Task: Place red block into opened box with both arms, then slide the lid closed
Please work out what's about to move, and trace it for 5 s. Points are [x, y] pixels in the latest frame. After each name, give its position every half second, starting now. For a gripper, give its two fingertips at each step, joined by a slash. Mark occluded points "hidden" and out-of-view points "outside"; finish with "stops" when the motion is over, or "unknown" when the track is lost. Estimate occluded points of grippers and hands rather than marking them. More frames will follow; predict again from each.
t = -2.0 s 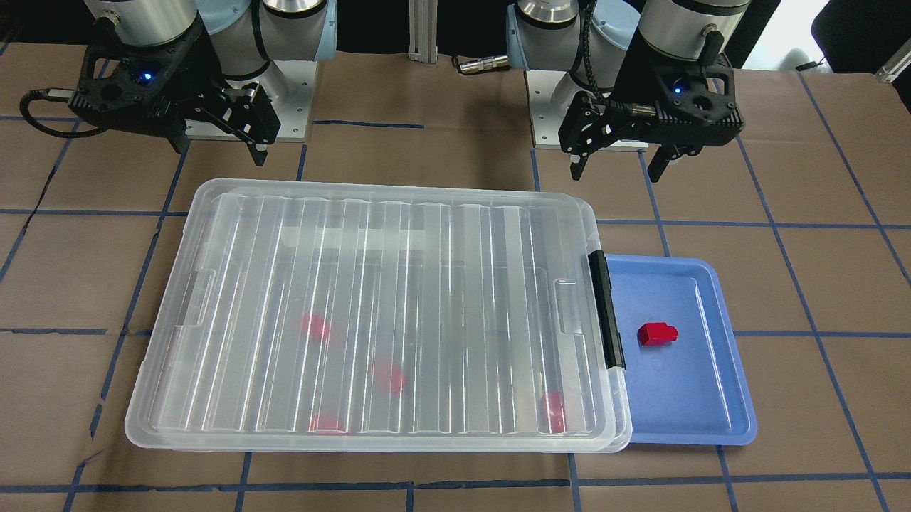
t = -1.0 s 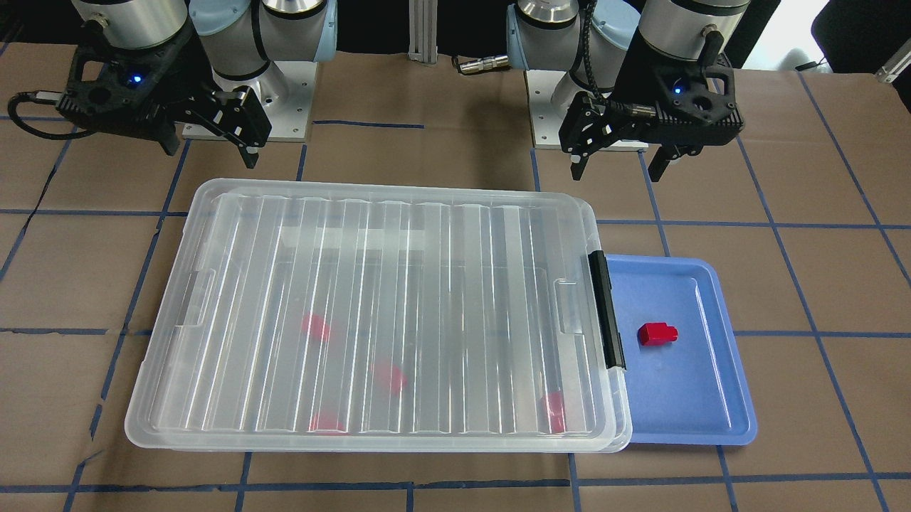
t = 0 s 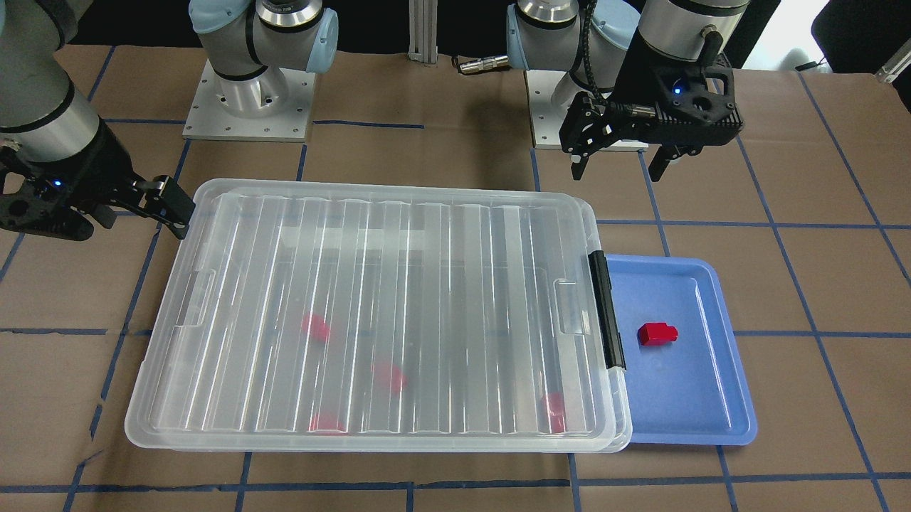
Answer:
clear plastic lid: [383, 313] [383, 313] [383, 313] [355, 313] [326, 313] [290, 310] [253, 307] [240, 307] [230, 306] [222, 306] [222, 306]
robot's left gripper: [649, 177]/[578, 175] [649, 177]/[578, 175] [648, 176]/[578, 175] [649, 176]/[578, 174] [649, 176]/[578, 174] [648, 176]/[578, 174] [648, 176]/[578, 174] [648, 176]/[578, 174] [649, 176]/[578, 174] [649, 175]/[578, 170] [667, 189]/[597, 165]
robot's right gripper: [183, 230]/[116, 220] [198, 248]/[136, 239] [190, 260]/[129, 250] [176, 265]/[113, 258] [140, 268]/[76, 264] [101, 268]/[35, 264] [66, 261]/outside [40, 254]/outside [25, 247]/outside [37, 224]/outside [136, 183]/[65, 168]

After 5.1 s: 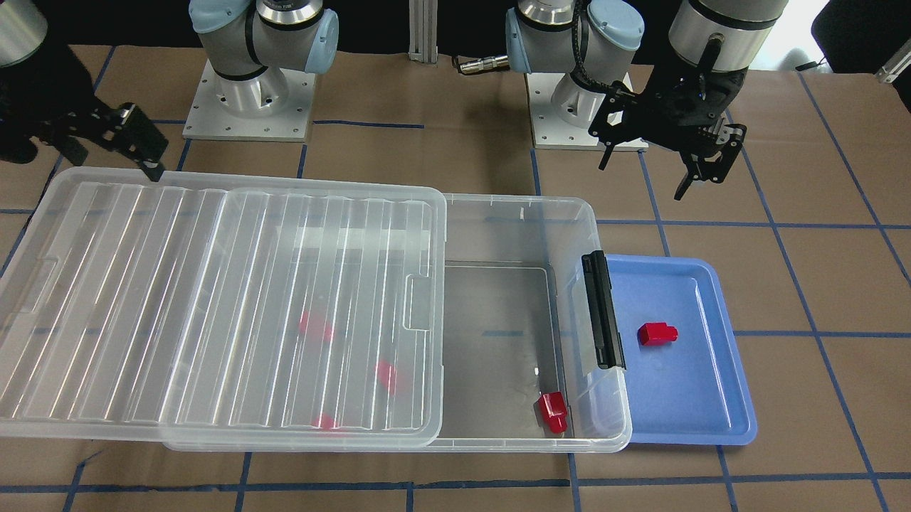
red block: [656, 334] [656, 334] [656, 334] [656, 334] [656, 334] [656, 334] [656, 334] [643, 303] [628, 268] [571, 287] [517, 311]
robot's left gripper: [674, 194]/[606, 167] [703, 229]/[651, 186] [695, 285]/[671, 237] [676, 319]/[664, 272] [663, 336]/[653, 289] [659, 350]/[650, 306] [655, 343]/[651, 324] [665, 325]/[660, 306] [636, 281]/[630, 260] [556, 283]/[552, 261] [516, 325]/[513, 305]
robot's right gripper: [157, 176]/[86, 161] [254, 148]/[182, 137] [263, 153]/[191, 142] stops

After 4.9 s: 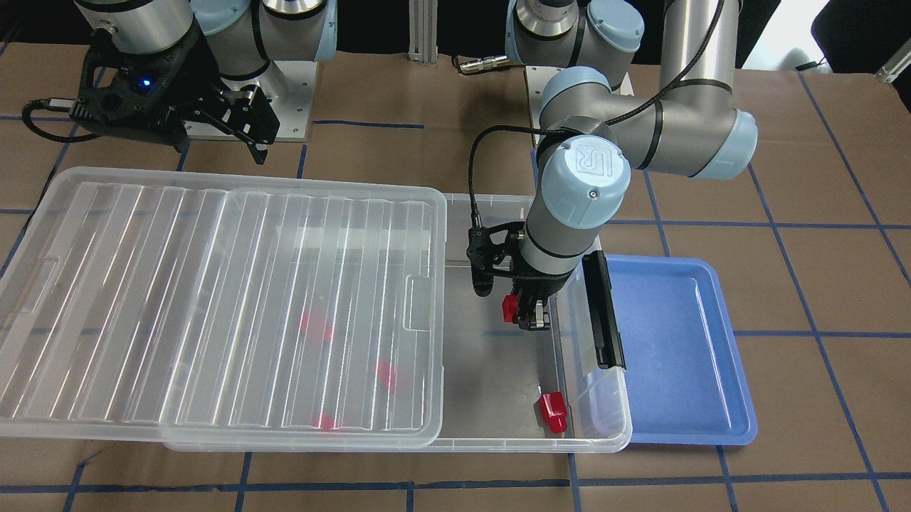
clear plastic lid: [222, 306] [222, 306] [222, 306] [222, 306] [222, 306] [222, 306] [222, 306] [223, 306] [227, 307] [243, 309] [269, 311]
red block: [518, 309] [511, 325] [507, 336] stops
robot's left gripper: [519, 318]/[516, 298] [506, 345]/[504, 325] [511, 342]/[505, 297] [539, 278]/[527, 224] [594, 208]/[565, 154] [648, 190]/[587, 152] [667, 186]/[590, 179] [660, 152]/[589, 161] stops
robot's right gripper: [260, 158]/[188, 147] [260, 158]/[188, 147] [260, 157]/[188, 147] [259, 160]/[188, 149] [144, 178]/[68, 172] outside outside [1, 245]/outside [18, 245]/outside [40, 247]/outside [70, 256]/[11, 248]

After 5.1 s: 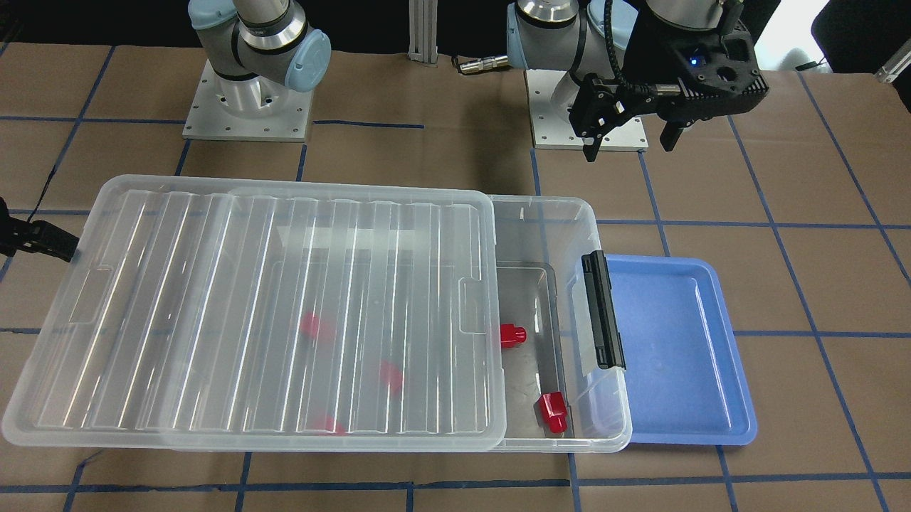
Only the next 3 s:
clear plastic lid: [273, 311] [301, 311] [328, 311] [356, 310] [374, 310] stops
robot's right gripper: [75, 257]/[16, 250] [107, 262]/[46, 254] [137, 256]/[78, 248] [157, 254]/[100, 246] [176, 255]/[119, 249] [157, 258]/[94, 250] [152, 223]/[82, 213]

